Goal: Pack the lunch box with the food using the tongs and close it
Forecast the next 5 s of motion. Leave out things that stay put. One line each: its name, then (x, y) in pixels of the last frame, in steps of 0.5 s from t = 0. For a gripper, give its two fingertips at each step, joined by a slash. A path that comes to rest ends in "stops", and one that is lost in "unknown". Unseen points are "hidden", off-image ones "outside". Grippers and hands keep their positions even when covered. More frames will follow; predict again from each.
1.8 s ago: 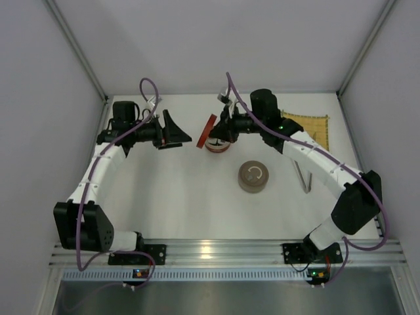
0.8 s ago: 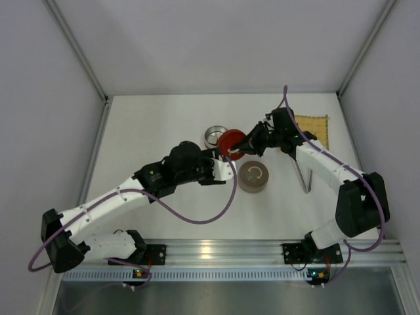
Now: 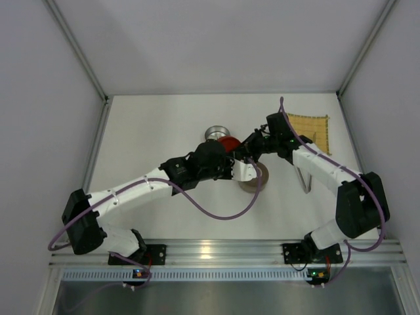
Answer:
red round lid: (228, 148) (228, 148) (228, 148) (228, 149) (228, 149) (228, 149) (221, 149) (216, 144) (217, 137) stops
robot's left gripper: (233, 158)/(234, 168) (228, 159)/(229, 166) (226, 153)/(227, 160) (227, 155)/(228, 162) (227, 158)/(228, 159) (226, 156)/(226, 158) (219, 154)/(219, 155) (209, 135)/(210, 136) (215, 136)/(216, 137) (217, 131)/(217, 132) (217, 132)/(218, 133)
robot's right gripper: (227, 154)/(227, 155) (227, 154)/(227, 155) (227, 155)/(227, 156) (227, 156)/(227, 157) (228, 157)/(228, 157) (226, 154)/(229, 164) (226, 146)/(233, 167) (251, 123)/(254, 145) (258, 122)/(260, 144) stops

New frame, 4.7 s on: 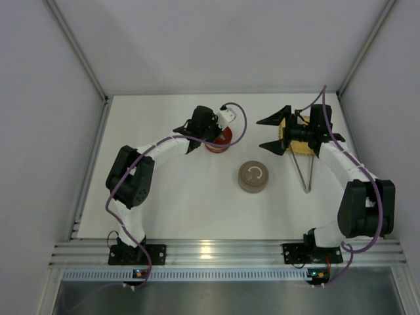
red round lid: (219, 136) (219, 134) (219, 134) (219, 135) (219, 135) (219, 135) (218, 134) (216, 137) (214, 141) (211, 154) (200, 177)
red steel-lined lunch box bowl: (218, 140) (218, 139) (219, 138) (219, 138) (219, 138) (219, 138) (218, 138) (216, 140) (215, 144) (211, 156) (200, 179)
robot's left gripper: (217, 133)/(218, 134) (217, 132)/(218, 132) (217, 132)/(218, 133) (216, 133)/(218, 134) (217, 131)/(220, 134) (218, 130)/(220, 133) (219, 131)/(220, 132) (217, 134)/(218, 134) (216, 139)/(216, 139) (213, 150)/(214, 150) (199, 174)/(200, 174)
robot's right gripper: (257, 123)/(260, 144) (257, 123)/(259, 144) (257, 123)/(259, 144) (257, 123)/(259, 144) (257, 124)/(259, 146) (257, 125)/(259, 146) (257, 125)/(259, 147) (257, 126)/(259, 148) (257, 126)/(259, 148) (257, 128)/(260, 148) (260, 126)/(271, 135)

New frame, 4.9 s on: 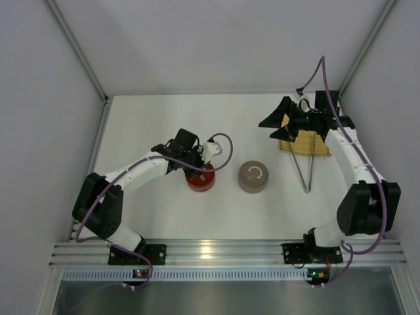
red round lid: (200, 176) (196, 182) (195, 184) (202, 193) (205, 196) (204, 200) (202, 200) (200, 199) stops
red steel-lined lunch box bowl: (201, 179) (196, 186) (196, 187) (203, 195) (205, 198) (204, 201) (202, 203) stops
brown lidded round container: (253, 177) (253, 177) (253, 177) (239, 185) (236, 195) stops
robot's left gripper: (200, 173)/(200, 174) (196, 180)/(196, 181) (196, 182)/(196, 183) (202, 190)/(202, 191) (204, 192)/(204, 193) (204, 194)/(204, 198) (201, 190)/(202, 200) (197, 188)/(199, 197) (197, 183)/(199, 190) (178, 165)/(189, 178) (152, 160)/(172, 167)
robot's right gripper: (260, 125)/(270, 135) (266, 158)/(273, 159) (264, 171)/(269, 171) (251, 182)/(254, 181) (247, 190)/(250, 190) (246, 191)/(254, 188) (244, 183)/(252, 181) (243, 182)/(251, 179) (243, 182)/(251, 179) (248, 175)/(256, 172) (278, 157)/(296, 154)

